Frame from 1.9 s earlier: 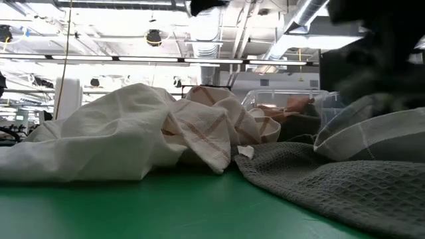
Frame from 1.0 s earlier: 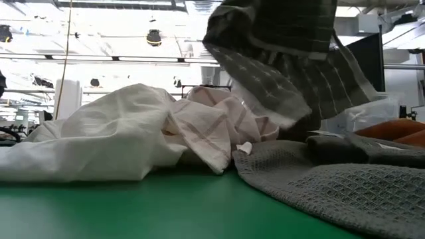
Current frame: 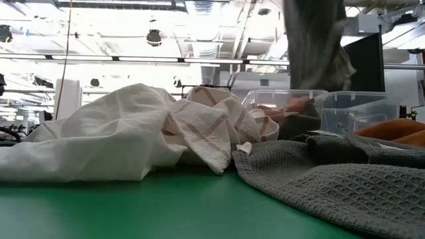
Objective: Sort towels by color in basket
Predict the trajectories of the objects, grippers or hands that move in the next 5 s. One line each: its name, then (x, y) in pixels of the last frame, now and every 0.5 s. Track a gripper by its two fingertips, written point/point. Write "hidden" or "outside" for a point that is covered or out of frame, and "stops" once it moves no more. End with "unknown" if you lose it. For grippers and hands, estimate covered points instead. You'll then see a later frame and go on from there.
dark plaid towel: (319, 43) (250, 46) (269, 50) (284, 72) (279, 93) (278, 101) (279, 100) (279, 100) (279, 100) (283, 98) (291, 97)
robot's right gripper: outside outside outside (285, 30)/(285, 30) (270, 99)/(271, 99) (285, 122)/(285, 122) (284, 81)/(286, 85) (239, 77)/(244, 80) (231, 98)/(235, 100) (256, 66)/(256, 66) (284, 99)/(284, 99)

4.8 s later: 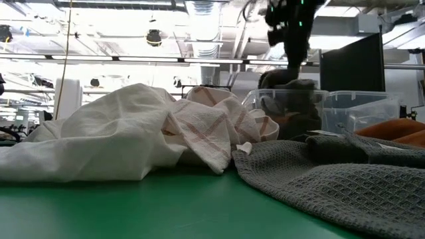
dark plaid towel: (290, 94) (293, 100) (295, 104) stops
orange towel: (397, 133) (397, 133) (397, 133) (397, 133) (397, 133) (397, 133) (397, 133) (397, 133) (400, 137) (358, 110) (301, 76)
clear plastic bin: (284, 121) (290, 120) stops
robot's left gripper: outside outside outside outside outside outside outside outside outside (237, 5)/outside outside
robot's right gripper: (289, 75)/(289, 75) (279, 129)/(280, 129) (283, 93)/(283, 95) (290, 71)/(293, 76) (280, 95)/(279, 97) (288, 132)/(286, 132) (297, 62)/(299, 69) (361, 68)/(351, 80) outside/(422, 137) (341, 88)/(341, 89) (291, 9)/(291, 9)

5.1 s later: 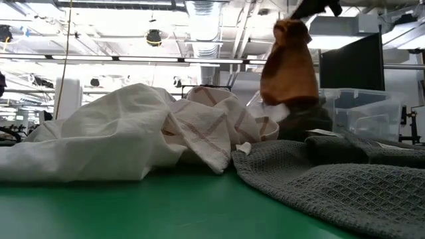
dark plaid towel: (295, 106) (295, 106) (295, 106) (295, 107) (290, 112) (270, 113) (277, 110) (282, 110) (287, 110) stops
orange towel: (290, 70) (296, 65) (275, 54) (293, 85) (281, 99) (258, 100) (268, 98) (272, 98) (276, 97) stops
clear plastic bin: (293, 120) (293, 120) (293, 120) (293, 120) (286, 120) (263, 118) (274, 117) (279, 119) (284, 122) stops
white towel with red stripes: (218, 126) (218, 126) (218, 126) (218, 126) (216, 126) (209, 126) stops
plain white towel: (100, 139) (100, 139) (100, 139) (100, 139) (98, 139) (91, 139) stops
robot's left gripper: outside outside outside outside outside outside outside outside outside outside (184, 3)/outside
robot's right gripper: (292, 19)/(292, 20) (285, 28)/(286, 28) (270, 11)/(271, 12) (296, 83)/(297, 83) (287, 128)/(287, 128) (245, 125)/(247, 125) (278, 123)/(278, 122) (276, 121)/(284, 119) (272, 84)/(281, 85) (254, 37)/(255, 47) (277, 60)/(275, 74)

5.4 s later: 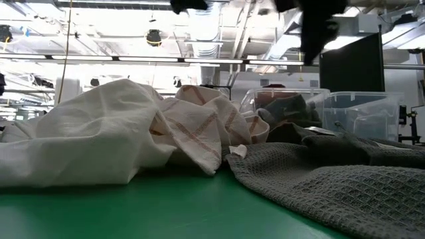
gray waffle-weave towel: (342, 180) (342, 180) (342, 180) (344, 180) (342, 142) (328, 97) (303, 93) (282, 88) (277, 87) (273, 87) (267, 85)
robot's left gripper: (207, 6)/outside (277, 1)/outside (290, 149)/(311, 131) (281, 172)/(287, 174) (286, 115)/(286, 115) outside outside outside outside outside outside
robot's right gripper: (303, 53)/(307, 66) (373, 9)/(376, 27) outside/(373, 13) outside outside outside outside/(305, 9) (262, 4)/(275, 12) outside outside (212, 17)/(216, 26)

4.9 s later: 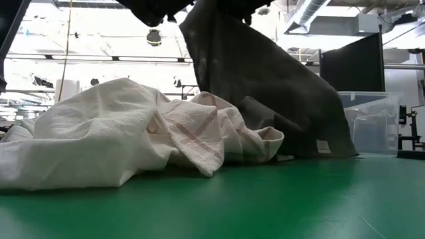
gray waffle-weave towel: (269, 86) (261, 81) (254, 76) (269, 40) (272, 45) (268, 42) (234, 39) (227, 44) (272, 65) (275, 80) (271, 87)
robot's right gripper: (215, 12)/(218, 21) (215, 23)/(218, 31) (225, 23)/(225, 23) outside outside outside outside outside (299, 30)/(300, 30) (289, 77)/(289, 77) (265, 112)/(265, 112)

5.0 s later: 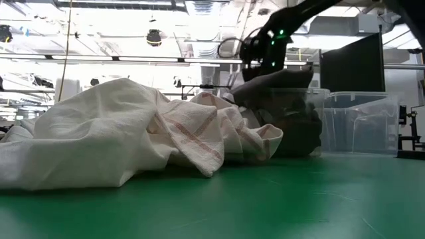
gray waffle-weave towel: (271, 87) (268, 89) (276, 87) (280, 86) (280, 86) (280, 87) (282, 81) (289, 78) (298, 82) (292, 77) (280, 84)
robot's right gripper: (265, 112)/(265, 112) (265, 136)/(265, 136) (283, 108)/(282, 110) (282, 70)/(282, 70) (282, 45)/(269, 50) (279, 75)/(266, 71) (261, 79)/(261, 79) (300, 76)/(300, 76) (352, 80)/(352, 79) (302, 70)/(302, 71) (275, 98)/(275, 98)

